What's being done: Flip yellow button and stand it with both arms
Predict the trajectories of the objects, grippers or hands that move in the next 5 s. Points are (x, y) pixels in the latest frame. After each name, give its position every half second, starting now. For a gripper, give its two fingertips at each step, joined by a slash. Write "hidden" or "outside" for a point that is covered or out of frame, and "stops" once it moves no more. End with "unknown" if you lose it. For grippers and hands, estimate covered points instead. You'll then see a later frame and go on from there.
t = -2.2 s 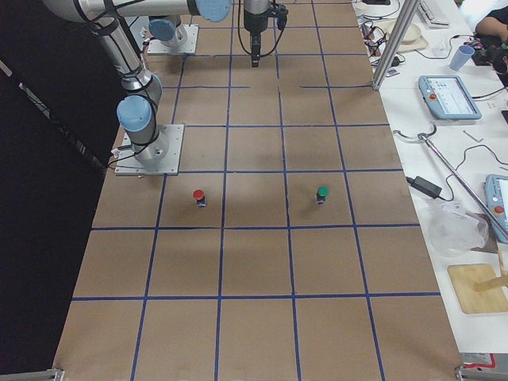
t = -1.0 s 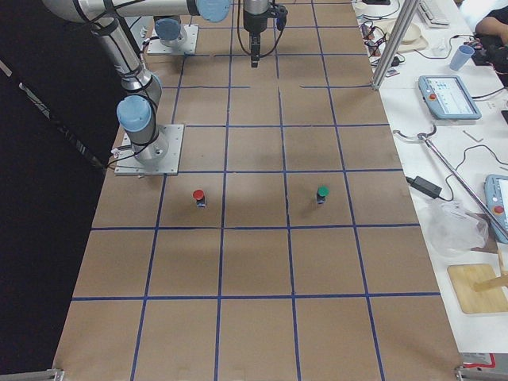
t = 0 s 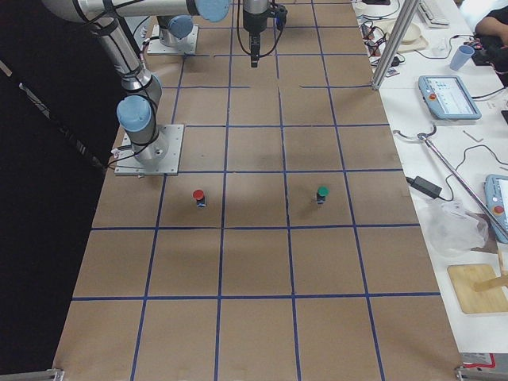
robot's left gripper: outside outside outside/(261, 4) (268, 0)/(260, 7) (267, 1)/(259, 7) (266, 2)/(257, 8) (266, 2)/(257, 8) (265, 4)/(258, 8) (264, 5)/(260, 7) (265, 1)/(261, 4) (263, 2)/(259, 3)

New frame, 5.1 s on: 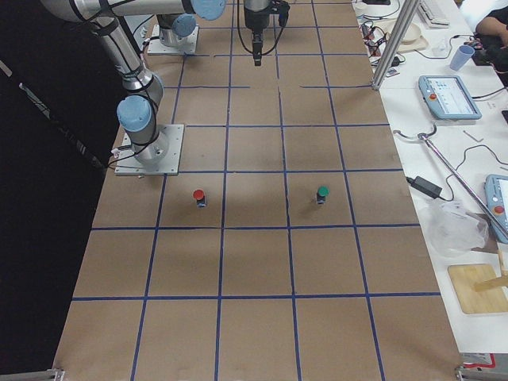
robot's left gripper: (263, 3)/(259, 3) (269, 9)/(265, 6) outside outside stops
robot's right gripper: (259, 49)/(257, 66) (267, 43)/(253, 61) (280, 32)/(259, 45) (288, 22)/(263, 29) (278, 15)/(253, 18) (270, 10)/(245, 12) (272, 5)/(247, 6) (273, 4)/(248, 4) (273, 3)/(248, 3) (271, 1)/(247, 1) (268, 0)/(252, 0)

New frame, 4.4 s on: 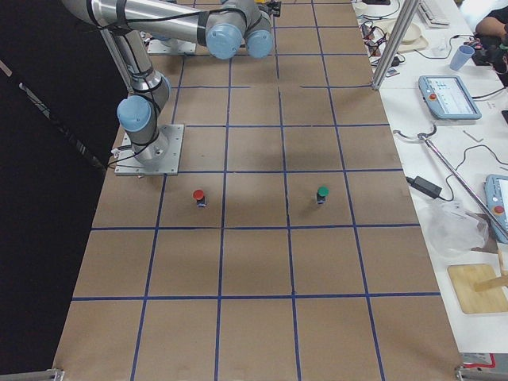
yellow push button: (260, 1) (261, 1) (261, 1) (261, 1) hidden hidden hidden (256, 125) (259, 138) (264, 163) (269, 188)
robot's left gripper: outside outside outside (261, 0)/outside (264, 0)/outside (270, 11)/outside (272, 14)/(274, 13) outside outside outside outside
robot's right gripper: (271, 1)/(247, 1) (269, 1)/(250, 1) outside outside (266, 7)/(255, 8) (261, 44)/(251, 49) (254, 79)/(248, 89) (256, 107)/(257, 117) (263, 140)/(270, 149) (267, 174)/(276, 180) (264, 181)/(274, 187)

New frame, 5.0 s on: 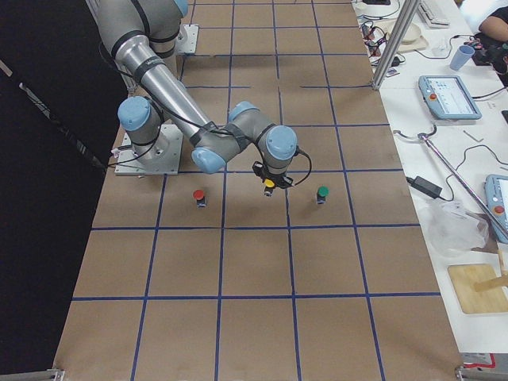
robot's right gripper: (264, 181)/(274, 187) (266, 185)/(275, 190) (267, 189)/(276, 193) (266, 189)/(276, 193) (265, 188)/(278, 193) (262, 184)/(284, 194) (264, 167)/(283, 183) (265, 135)/(270, 156) (268, 88)/(263, 106) (261, 57)/(253, 72) (253, 58)/(246, 72)

